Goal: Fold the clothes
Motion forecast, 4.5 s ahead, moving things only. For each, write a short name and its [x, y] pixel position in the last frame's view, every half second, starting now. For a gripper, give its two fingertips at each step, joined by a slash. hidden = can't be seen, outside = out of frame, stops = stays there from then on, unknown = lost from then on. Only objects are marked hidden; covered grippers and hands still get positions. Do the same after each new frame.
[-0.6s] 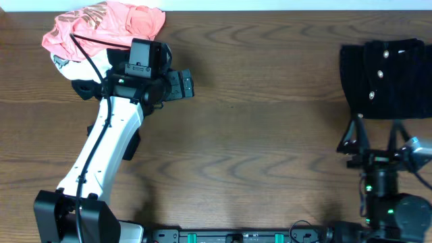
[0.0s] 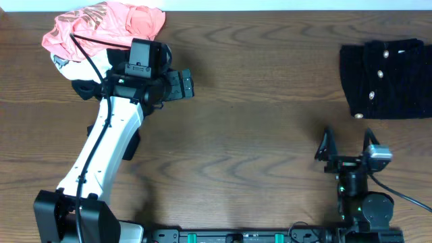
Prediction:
robot's left gripper: [160, 87]/[191, 83] [160, 87]/[191, 83] [160, 87]/[191, 83] [160, 87]/[191, 83] [147, 79]/[181, 75] [132, 83]/[170, 85] [137, 121]/[172, 128] [138, 130]/[173, 137] [134, 134]/[169, 140] [134, 134]/[168, 140]
robot's right gripper: [329, 127]/[366, 129] [321, 134]/[357, 135] stops

